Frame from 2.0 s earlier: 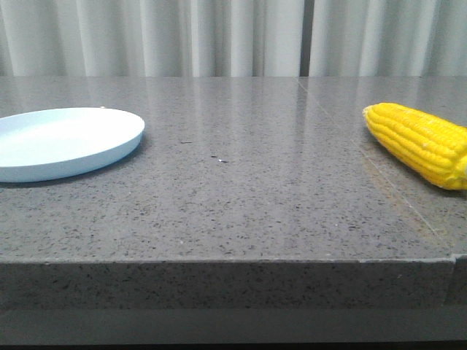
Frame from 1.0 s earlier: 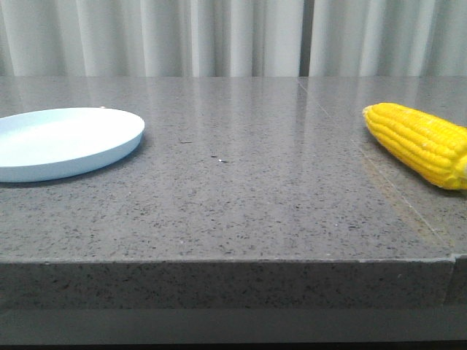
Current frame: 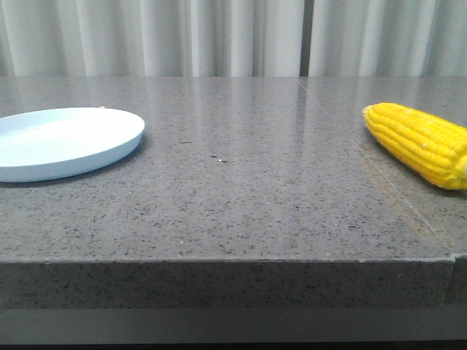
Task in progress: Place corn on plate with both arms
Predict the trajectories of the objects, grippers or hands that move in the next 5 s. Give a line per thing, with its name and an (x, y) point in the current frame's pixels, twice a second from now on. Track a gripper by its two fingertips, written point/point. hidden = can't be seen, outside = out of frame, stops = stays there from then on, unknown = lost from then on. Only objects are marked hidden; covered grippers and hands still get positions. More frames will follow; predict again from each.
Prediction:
light blue plate: (55, 144) (55, 144) (55, 144) (55, 144) (55, 144) (55, 143) (60, 137) (104, 111) (185, 136) (235, 152) (235, 152)
robot's left gripper: outside outside outside outside outside outside outside (45, 52)/(46, 52) (162, 106)/(163, 106) (127, 62)/(160, 58) outside

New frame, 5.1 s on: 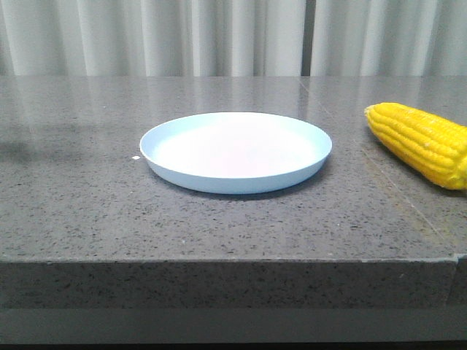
yellow corn cob: (422, 144) (422, 144) (422, 144) (422, 144) (425, 139) (400, 118) (275, 96) (255, 130) (255, 135) stops
robot's right gripper: outside outside outside (428, 92)/outside (397, 162)/(459, 169) (393, 119)/(433, 124) (250, 100)/(288, 104) (229, 148)/(269, 149) (225, 55)/(281, 62) (300, 4)/(300, 4) outside

